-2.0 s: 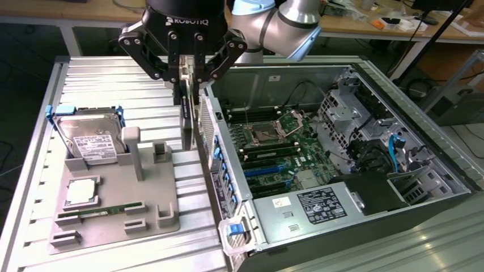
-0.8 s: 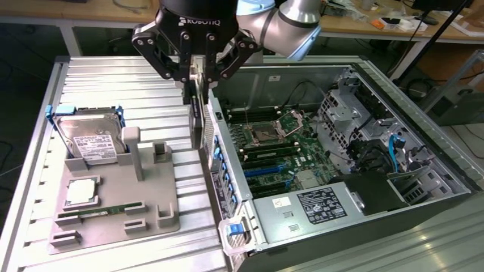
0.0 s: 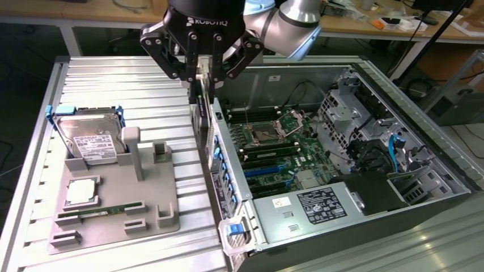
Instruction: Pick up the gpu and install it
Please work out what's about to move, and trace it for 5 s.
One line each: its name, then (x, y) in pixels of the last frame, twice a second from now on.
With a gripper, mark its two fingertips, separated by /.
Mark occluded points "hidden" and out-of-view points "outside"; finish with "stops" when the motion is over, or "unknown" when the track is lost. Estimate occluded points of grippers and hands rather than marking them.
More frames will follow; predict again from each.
graphics card: (203, 109) (206, 109) (210, 108) (213, 108) (216, 108) (219, 107) (222, 107) (225, 107) (227, 107) (229, 107) (231, 107)
gripper: (207, 99)/(194, 99) (210, 99)/(197, 99) (213, 98)/(200, 99) (216, 98)/(204, 98) (220, 98)/(207, 98) (222, 98)/(210, 98) (225, 98)/(213, 98) (228, 97)/(215, 98) (230, 97)/(218, 98) (232, 97)/(220, 97) (235, 97)/(223, 97)

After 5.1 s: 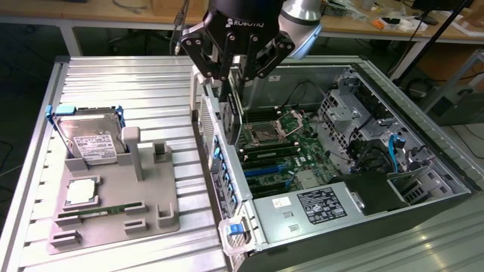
graphics card: (231, 107) (234, 106) (237, 106) (240, 106) (243, 106) (246, 106) (249, 105) (251, 105) (254, 105) (256, 105) (258, 105)
gripper: (236, 97)/(224, 97) (238, 97)/(226, 97) (242, 97)/(230, 97) (245, 96)/(233, 97) (247, 96)/(235, 96) (250, 96)/(238, 96) (252, 96)/(241, 96) (255, 96)/(243, 96) (257, 96)/(246, 96) (260, 95)/(248, 96) (262, 95)/(250, 95)

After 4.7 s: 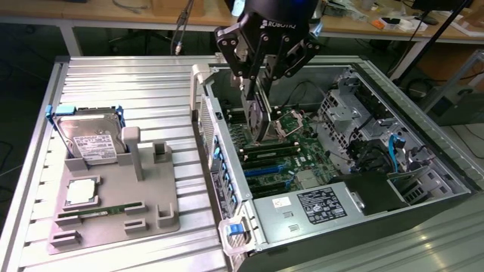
graphics card: (257, 105) (259, 105) (261, 104) (263, 104) (266, 104) (268, 104) (270, 104) (271, 104) (274, 103) (280, 103) (285, 103)
gripper: (261, 95)/(249, 95) (263, 95)/(251, 95) (264, 95)/(253, 95) (267, 95)/(256, 95) (269, 95)/(258, 95) (271, 95)/(260, 95) (273, 95)/(262, 95) (275, 94)/(264, 95) (277, 94)/(266, 94) (281, 94)/(270, 94) (289, 94)/(279, 94)

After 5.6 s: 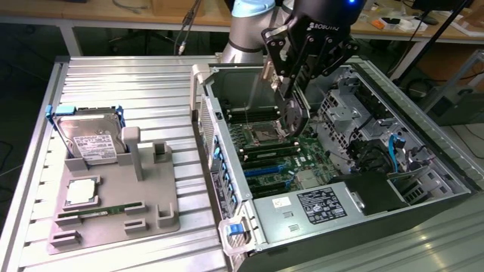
graphics card: (291, 102) (293, 102) (295, 102) (295, 102) (297, 102) (298, 102) (299, 102) stops
gripper: (296, 93)/(286, 93) (298, 93)/(288, 93) (299, 93)/(289, 93) (299, 93)/(289, 93) (300, 93)/(290, 93) (302, 93)/(291, 93) (303, 93)/(292, 93) stops

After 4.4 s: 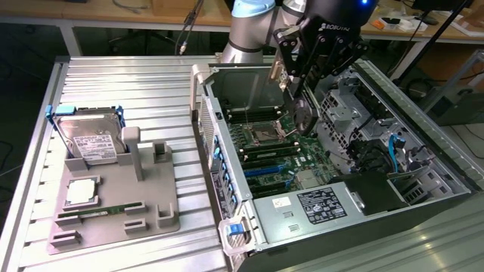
graphics card: (301, 102) (302, 102) (302, 102) (303, 102) (304, 102) (305, 102) (306, 103) (307, 103) (308, 103) stops
gripper: (305, 92)/(295, 93) (306, 92)/(296, 93) (307, 92)/(297, 92) (307, 92)/(298, 92) (308, 92)/(298, 92) (309, 92)/(299, 92) (310, 92)/(301, 92) (312, 92)/(302, 92) (313, 92)/(303, 92) stops

